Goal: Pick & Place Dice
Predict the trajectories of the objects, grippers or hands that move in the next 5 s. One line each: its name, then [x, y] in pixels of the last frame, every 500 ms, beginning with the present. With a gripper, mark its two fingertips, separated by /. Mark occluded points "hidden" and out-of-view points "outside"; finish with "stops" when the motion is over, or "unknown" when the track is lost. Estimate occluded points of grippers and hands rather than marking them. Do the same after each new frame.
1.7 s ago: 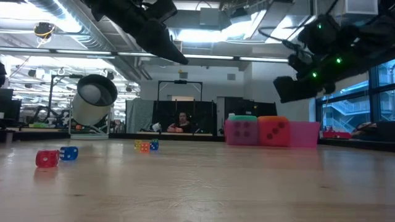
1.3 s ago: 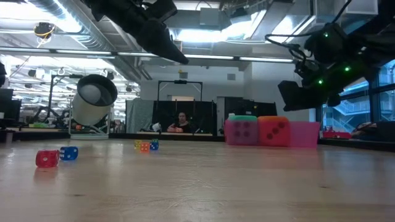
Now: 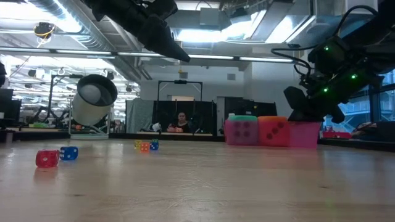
large green die: [242, 130] [238, 130] [234, 129] stops
robot's left gripper: [189, 57]/[189, 57] [189, 57]/[189, 57] [190, 56]/[190, 56] [176, 59]/[176, 58] [153, 44]/[152, 38] [145, 89]/[145, 87] [147, 115]/[149, 115] [151, 135]/[151, 138] [153, 138]/[153, 139] [158, 143]/[158, 144] [156, 147]/[155, 148]
robot's right gripper: [288, 124]/[292, 125] [285, 123]/[292, 125] [275, 105]/[283, 109] [267, 47]/[266, 54] [256, 22]/[250, 29] [230, 58]/[229, 65] [214, 67]/[215, 75] [213, 74]/[214, 82] stops

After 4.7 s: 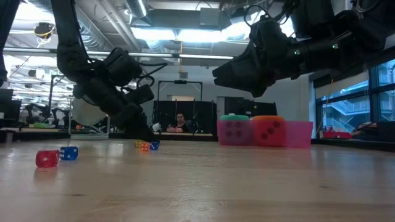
robot's left gripper: [157, 147]/[157, 149] [150, 152]/[149, 154] [143, 158]/[142, 160] [142, 159]/[141, 160] [143, 158]/[143, 158] [170, 116]/[170, 115] [183, 69]/[183, 69] [190, 39]/[189, 40] [193, 31]/[192, 32] stops
robot's right gripper: [213, 75]/[214, 83] [213, 75]/[214, 83] [213, 75]/[214, 83] [213, 75]/[214, 82] [213, 75]/[214, 82] [211, 68]/[213, 77] [207, 54]/[206, 68] [212, 34]/[208, 50] [194, 45]/[190, 61] [194, 27]/[188, 44] [189, 28]/[184, 45]

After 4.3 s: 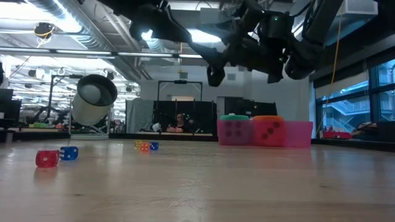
robot's left gripper: [190, 34]/[190, 35] [191, 34]/[191, 35] [190, 35]/[190, 36] [190, 35]/[190, 36] [190, 34]/[190, 35] [191, 33]/[191, 34] [191, 33]/[191, 33] [193, 30]/[192, 30] [194, 28]/[191, 27] [192, 20]/[189, 19] [179, 14]/[178, 14]
robot's right gripper: [195, 26]/[188, 42] [192, 31]/[187, 47] [185, 28]/[180, 45] [184, 31]/[181, 45] [184, 32]/[182, 41] [186, 31]/[183, 39] [188, 29]/[185, 37] [188, 28]/[185, 36] [188, 28]/[186, 35] [189, 26]/[186, 33] [191, 22]/[187, 29]

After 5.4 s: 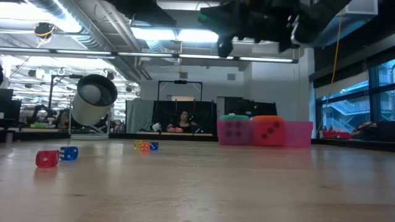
robot's left gripper: [175, 18]/[174, 18] [171, 45]/[171, 45] [174, 50]/[173, 46] [174, 51]/[172, 46] [174, 50]/[172, 46] [172, 53]/[170, 48] [172, 53]/[170, 48] [172, 53]/[170, 48] [172, 54]/[170, 49] [170, 57]/[168, 52] [151, 71]/[148, 66]
robot's right gripper: [200, 12]/[198, 18] [240, 35]/[241, 38] [272, 60]/[273, 60] [283, 96]/[283, 96] [288, 123]/[289, 122] [292, 135]/[292, 134] [291, 138]/[291, 138] [291, 138]/[290, 138] [292, 139]/[291, 137] [287, 113]/[288, 112] [248, 26]/[247, 35]

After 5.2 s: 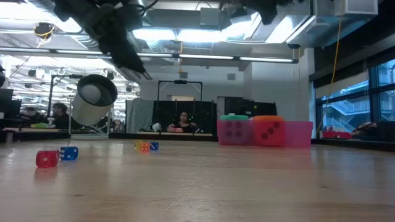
robot's left gripper: [143, 68]/[140, 62] [129, 78]/[126, 72] [126, 111]/[123, 110] [131, 134]/[129, 134] [137, 147]/[135, 148] [141, 144]/[139, 145] [143, 144]/[142, 145] [140, 152]/[139, 153] [139, 153]/[138, 154] [138, 154]/[138, 154] [155, 118]/[154, 118]
robot's right gripper: outside/[240, 4] [244, 13]/[240, 26] [240, 31]/[237, 44] [216, 42]/[215, 56] stops

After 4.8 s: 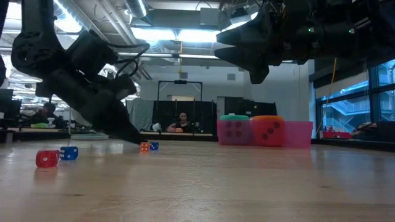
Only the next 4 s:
robot's left gripper: [146, 143]/[145, 143] [160, 64]/[160, 63] [168, 22]/[167, 22] [181, 39]/[181, 40] [188, 37]/[188, 38] stops
robot's right gripper: [216, 39]/[214, 54] [210, 40]/[210, 53] [192, 29]/[191, 44] [197, 29]/[194, 46] [196, 35]/[194, 52] [186, 32]/[184, 48] [185, 29]/[183, 45] [185, 30]/[183, 46] [185, 35]/[184, 42]

